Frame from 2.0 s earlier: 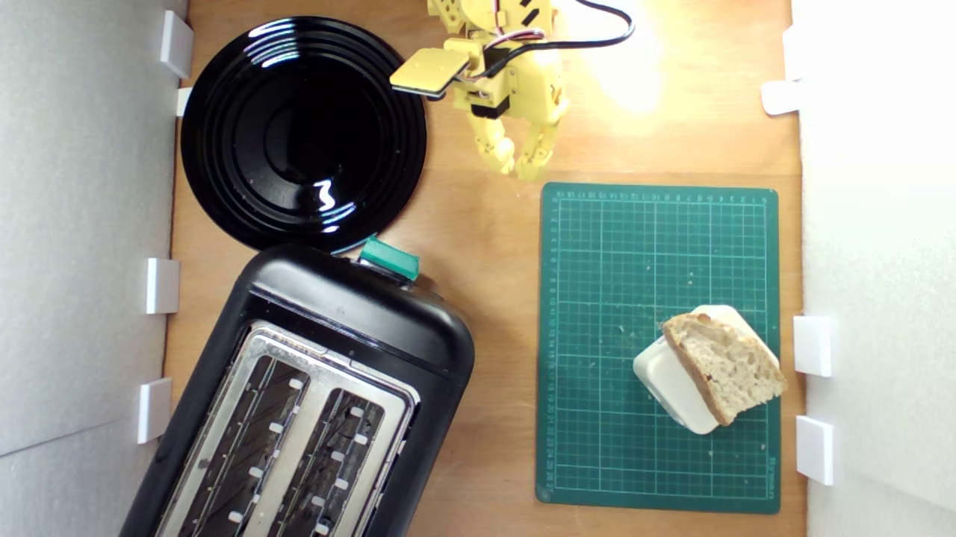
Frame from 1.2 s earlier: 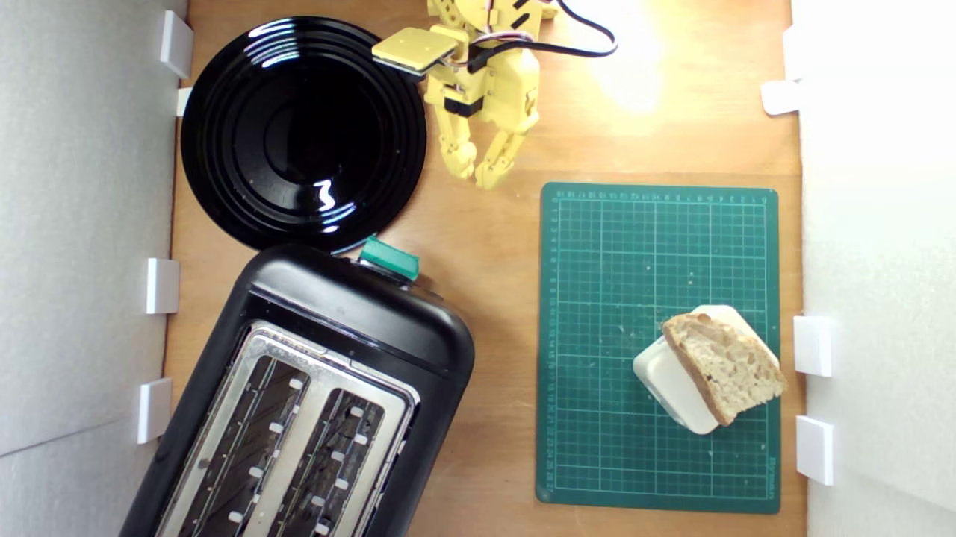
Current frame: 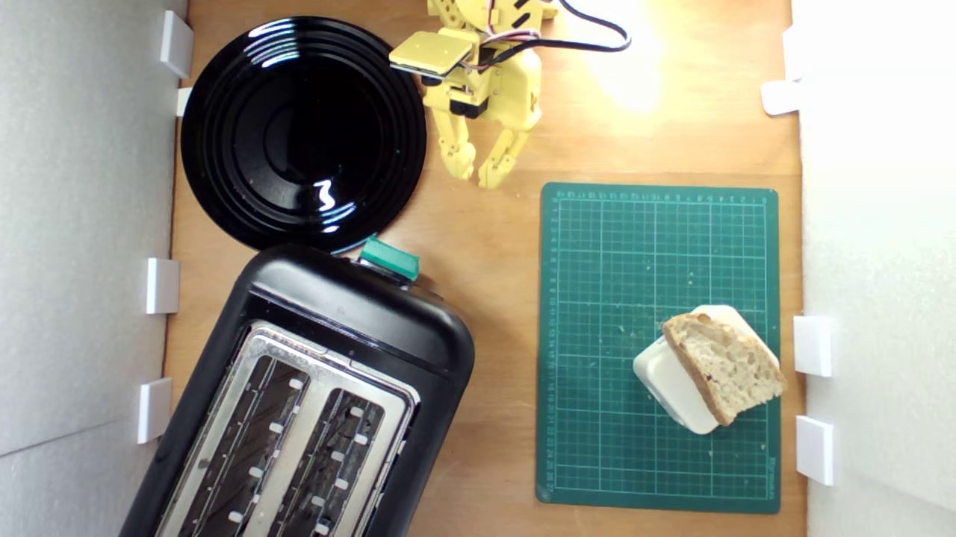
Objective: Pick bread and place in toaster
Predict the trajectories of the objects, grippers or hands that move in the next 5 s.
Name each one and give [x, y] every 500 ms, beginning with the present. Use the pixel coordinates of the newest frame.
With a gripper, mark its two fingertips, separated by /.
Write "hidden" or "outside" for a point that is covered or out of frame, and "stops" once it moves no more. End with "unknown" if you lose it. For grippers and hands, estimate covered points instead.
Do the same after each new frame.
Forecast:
robot's right gripper: [484, 194]/[465, 181] [483, 195]/[465, 180] [499, 196]/[483, 181] [539, 253]/[524, 239] [563, 270]/[551, 257] [596, 279]/[575, 268] [636, 261]/[611, 258] [663, 289]/[617, 283] [676, 312]/[632, 305] [699, 328]/[653, 323] [707, 342]/[662, 337]

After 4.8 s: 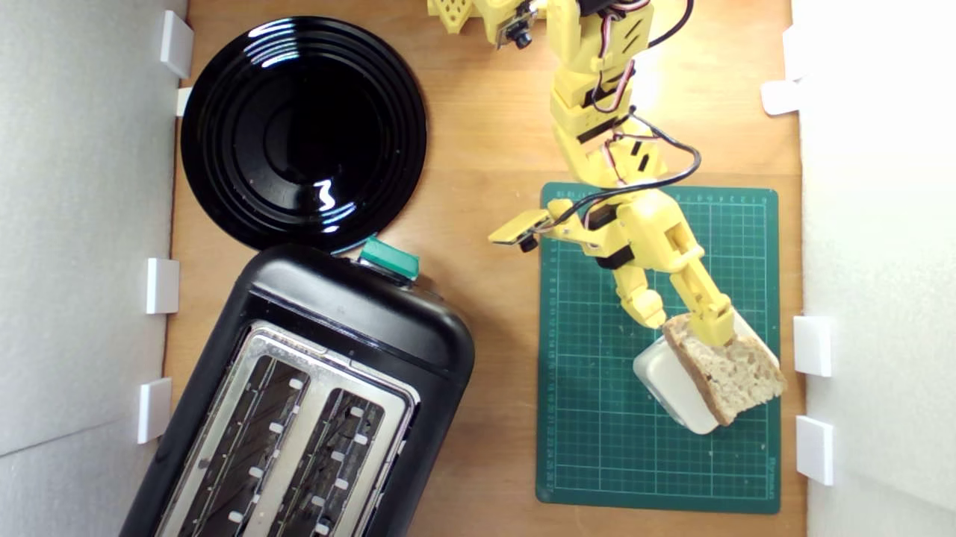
slice of bread: [724, 365] [724, 365] [726, 367] [732, 371] [742, 374] [762, 379] [713, 368] [599, 351] [447, 343] [313, 341] [252, 354]
robot's right gripper: [704, 338]/[659, 332] [715, 338]/[669, 335] [703, 333]/[672, 331] [690, 323]/[674, 322] [690, 322]/[676, 322] [750, 358]/[727, 356] [696, 338]/[660, 337] [597, 305]/[552, 301] [438, 316]/[393, 303] [325, 310]/[283, 290] [261, 328]/[224, 304]

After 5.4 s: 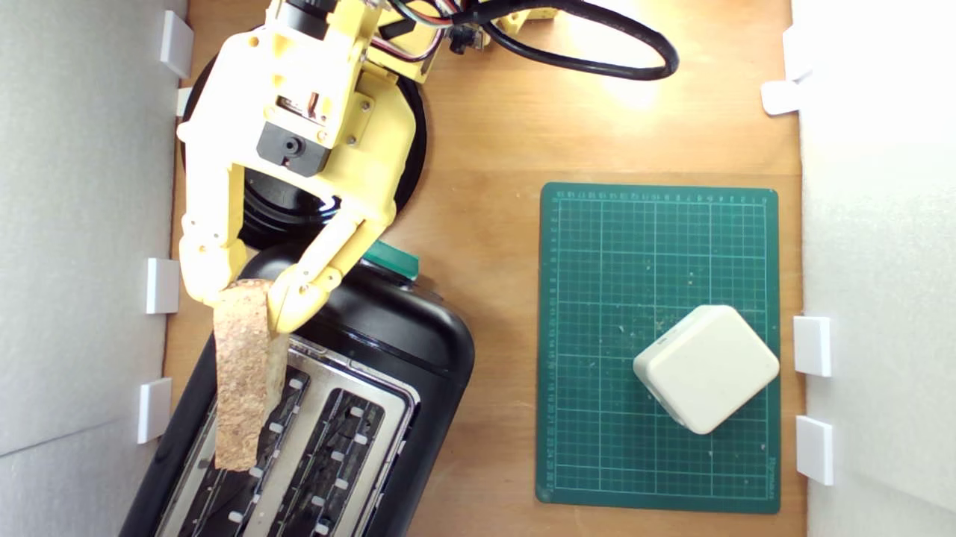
slice of bread: [248, 373] [255, 382] [252, 391] [248, 399] [248, 418] [252, 435] [257, 422] stops
robot's right gripper: [264, 351]/[229, 327] [270, 367]/[237, 344] [268, 374]/[237, 350] [251, 383]/[223, 359] [259, 400]/[233, 377] [264, 435]/[221, 397] [260, 445]/[212, 400] [270, 418]/[217, 375] [525, 334]/[486, 317] [531, 248]/[518, 240] [517, 209]/[513, 206]

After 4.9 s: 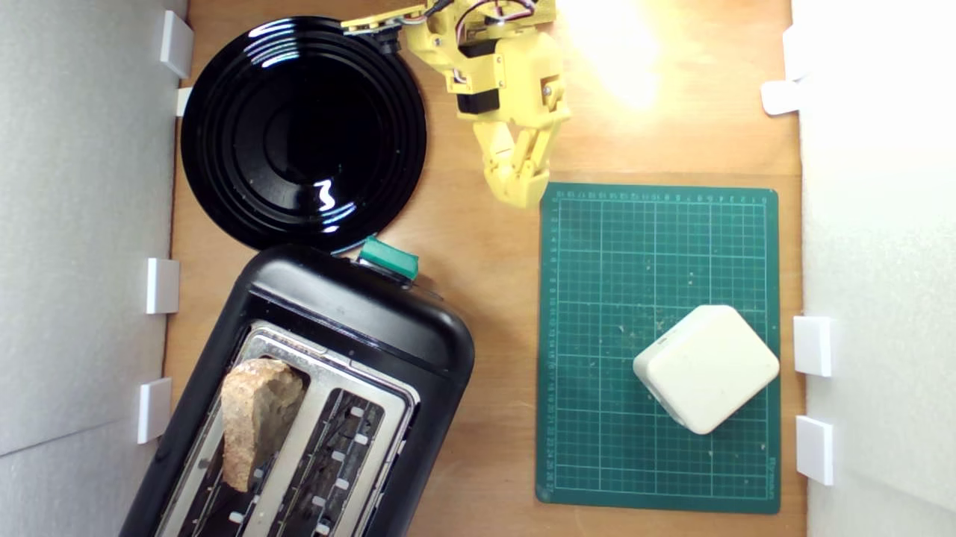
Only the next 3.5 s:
robot's right gripper: [520, 218]/[515, 214] [512, 182]/[511, 180] stops

